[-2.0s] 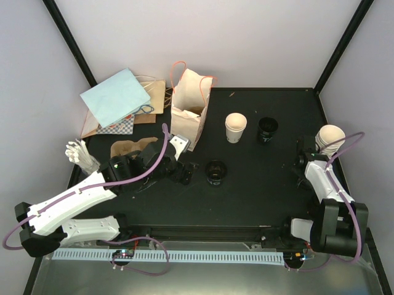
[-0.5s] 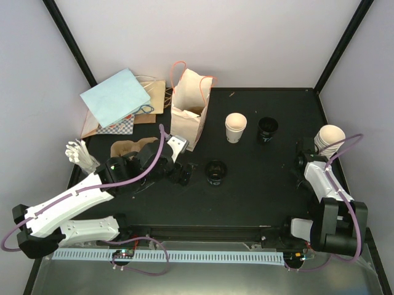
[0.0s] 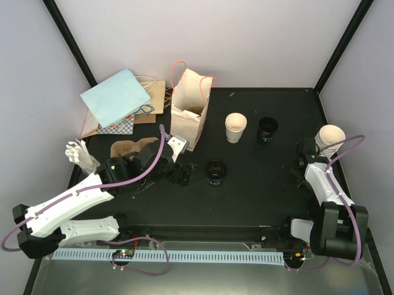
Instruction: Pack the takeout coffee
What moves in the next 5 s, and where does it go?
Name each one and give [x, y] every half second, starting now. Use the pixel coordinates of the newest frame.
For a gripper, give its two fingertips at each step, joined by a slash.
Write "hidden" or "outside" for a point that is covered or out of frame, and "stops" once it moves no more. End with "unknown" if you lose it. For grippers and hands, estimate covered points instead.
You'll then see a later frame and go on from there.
robot's right gripper: [302, 172]/[314, 183] [295, 174]/[307, 185] [273, 173]/[285, 183] [277, 171]/[289, 179] [304, 175]/[304, 175] [313, 174]/[313, 174] [316, 178]/[316, 178] [322, 180]/[322, 180] [330, 180]/[330, 180] [338, 181]/[338, 181] [329, 178]/[329, 178]

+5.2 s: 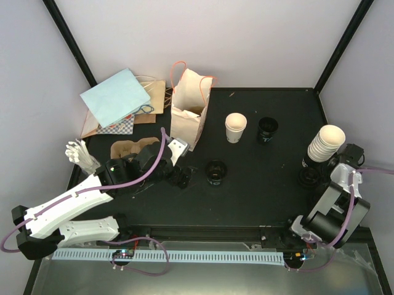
black plastic lid: [308, 176] [304, 175] [292, 173] [276, 170] stops
stack of black lids: [308, 178] [303, 177] [292, 175] [276, 173] stops
robot's right gripper: [328, 178]/[328, 178] [320, 180]/[320, 180] [306, 177]/[306, 177] [288, 178]/[288, 178] [297, 176]/[297, 176] [279, 165]/[279, 165] [271, 165]/[273, 166] [269, 165]/[272, 166] [265, 162]/[278, 167] [273, 168]/[284, 173] [276, 169]/[284, 172]

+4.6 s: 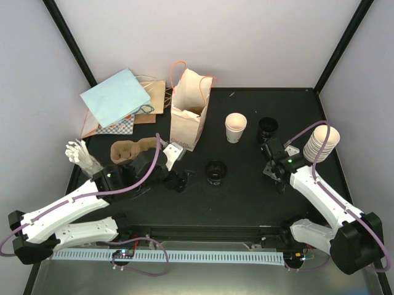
black plastic lid: [275, 170] [275, 170] [275, 170] [275, 170] [275, 170] [275, 168] [273, 163] [249, 163] [223, 164] [217, 166] [216, 168]
robot's left gripper: [172, 160]/[193, 173] [172, 160]/[193, 174] [172, 160]/[193, 174] [172, 160]/[193, 174] [172, 160]/[193, 174] [172, 160]/[193, 174] [172, 160]/[193, 174] [175, 165]/[195, 174] [182, 167]/[200, 171] [192, 168]/[207, 170] [198, 170]/[208, 171]
robot's right gripper: [274, 168]/[284, 173] [277, 169]/[284, 172] [277, 169]/[282, 172] [278, 171]/[283, 174] [280, 172]/[282, 173] [282, 169]/[283, 170] [282, 165]/[282, 165] [257, 160]/[258, 160] [231, 161]/[232, 161] [226, 164]/[227, 164] [225, 165]/[225, 164]

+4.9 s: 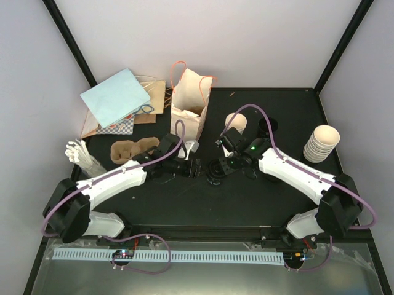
robot's left gripper: [197, 169]/[208, 170] [200, 172]/[210, 173] [200, 172]/[209, 173] [199, 172]/[209, 173] [197, 171]/[207, 172] [194, 168]/[204, 170] [182, 169]/[193, 169] stops
robot's right gripper: [225, 165]/[225, 164] [222, 165]/[224, 165] [221, 165]/[223, 165] [220, 166]/[224, 164] [220, 166]/[226, 162] [215, 166]/[232, 155] [207, 175]/[224, 161] [207, 176]/[224, 163] [207, 176]/[223, 163] stops

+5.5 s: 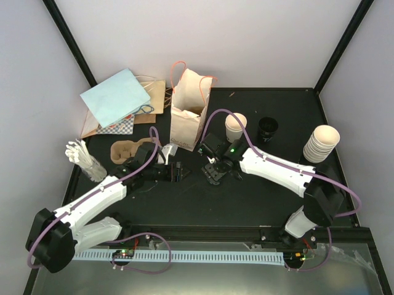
robot's left gripper: [180, 171]/[191, 171] [180, 172]/[191, 172] [181, 172]/[191, 172] [181, 172]/[192, 172] [181, 172]/[192, 172] [182, 172]/[193, 172] [187, 173]/[197, 173] stops

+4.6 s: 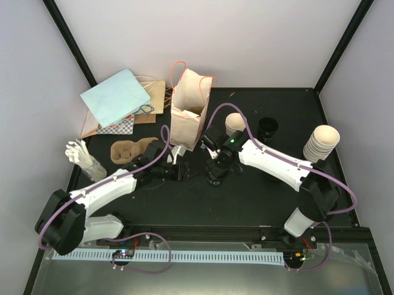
robot's left gripper: [189, 174]/[199, 173] [190, 173]/[199, 173] [190, 173]/[199, 173] [193, 172]/[200, 171] [194, 171]/[201, 170] [196, 170]/[203, 170] [197, 172]/[203, 171] [198, 172]/[203, 171] [198, 172]/[203, 171] [200, 174]/[204, 173] [201, 175]/[205, 174]

